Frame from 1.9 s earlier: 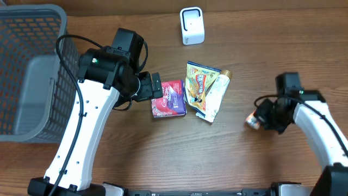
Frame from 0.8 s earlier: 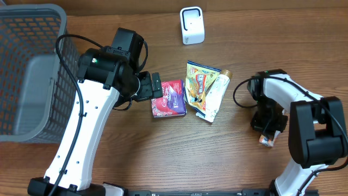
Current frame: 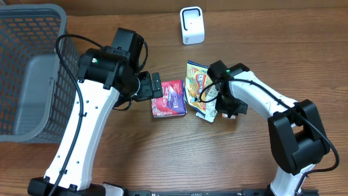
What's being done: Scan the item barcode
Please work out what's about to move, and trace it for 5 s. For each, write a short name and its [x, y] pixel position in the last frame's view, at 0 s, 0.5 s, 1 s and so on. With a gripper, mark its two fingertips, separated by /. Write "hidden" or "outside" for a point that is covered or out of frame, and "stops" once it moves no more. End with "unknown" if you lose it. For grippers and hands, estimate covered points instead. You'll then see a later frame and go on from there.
small orange packet: [229, 109] [226, 106] [230, 106] [230, 106] [230, 106] [237, 84] [237, 60] [208, 28] [194, 17] [190, 20] [198, 14]
robot's right gripper: [233, 113]/[233, 113] [221, 101]/[225, 102] [239, 88]/[253, 94] [230, 102]/[239, 111] [231, 104]/[235, 110] [249, 108]/[249, 108] [241, 40]/[241, 40] outside [202, 13]/[202, 13] [190, 20]/[190, 20] [201, 14]/[201, 14]

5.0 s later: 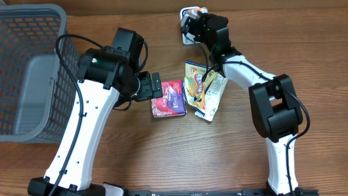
white tube with gold cap: [214, 95] [214, 95] [214, 95] [214, 95] [214, 95] [214, 95] [214, 95] [216, 96] [235, 99] [260, 101] [261, 101]
robot's right gripper: [201, 14]/[201, 14] outside [329, 48]/[329, 48] outside outside [279, 26]/[291, 42] [207, 70]/[228, 80] [215, 85]/[232, 93] [242, 91]/[244, 92] [260, 89]/[264, 90] [251, 87]/[267, 90]

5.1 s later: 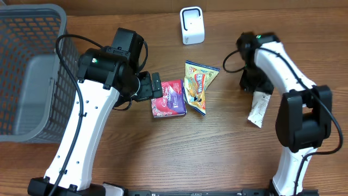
white tube with gold cap: [261, 101] [261, 101] [261, 102] [229, 90] [222, 95] [238, 100] [236, 97] [233, 76] [222, 26] [201, 19] [193, 20]
robot's right gripper: [252, 93]/[268, 95] [256, 94]/[271, 96] [263, 99]/[266, 99] [227, 85]/[230, 85] [225, 87]/[238, 94] [241, 82]/[260, 88] [231, 96]/[248, 100] [237, 85]/[238, 85] [226, 12]/[227, 12] [199, 14]/[199, 14] [197, 13]/[197, 13]

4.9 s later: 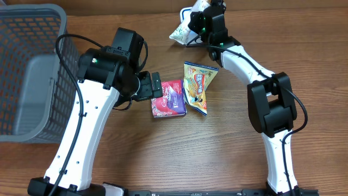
white tube with gold cap: [191, 21] [199, 17] [205, 14] [280, 43] [347, 69] hidden hidden hidden hidden hidden hidden
yellow snack bag: [198, 87] [198, 87] [198, 87] [198, 87] [198, 87] [198, 87] [198, 87] [198, 87] [199, 91] [201, 97] [203, 105]
robot's right gripper: [195, 15]/[195, 15] [209, 9]/[210, 10] [209, 8]/[210, 9] [297, 5]/[297, 6] outside outside outside [244, 55]/[259, 68] [204, 76]/[208, 76] [209, 95]/[209, 95] [205, 96]/[206, 96]

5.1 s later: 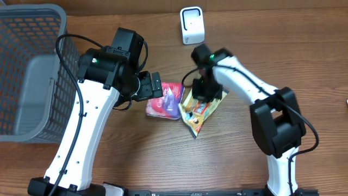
yellow snack bag: [203, 106] [216, 98] [217, 97] [216, 101] [220, 100] [222, 102] [222, 103] [222, 104] [223, 105] [225, 106] [226, 107]
robot's right gripper: [200, 103]/[201, 103] [230, 88]/[230, 88] [216, 95]/[216, 95] [210, 116]/[210, 116] [218, 90]/[218, 90] [224, 99]/[224, 99] [223, 119]/[223, 119] [224, 91]/[224, 91] [230, 98]/[230, 98] [238, 90]/[238, 90] [221, 113]/[221, 113]

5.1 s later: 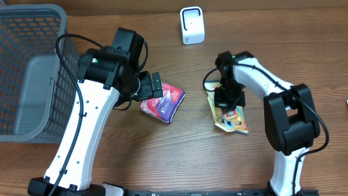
yellow snack bag: [227, 107] [228, 108] [229, 109] [231, 109] [244, 111] [257, 112] [271, 114] [268, 116] [233, 96] [224, 93] [225, 94]
robot's right gripper: [225, 113]/[225, 113] [225, 78]/[243, 79] [202, 87]/[226, 79] [222, 91]/[224, 90] [220, 68]/[220, 68] [256, 82]/[256, 82] [274, 89]/[293, 95] [270, 115]/[273, 116] [227, 89]/[230, 91] [222, 89]/[226, 90] [220, 95]/[227, 97]

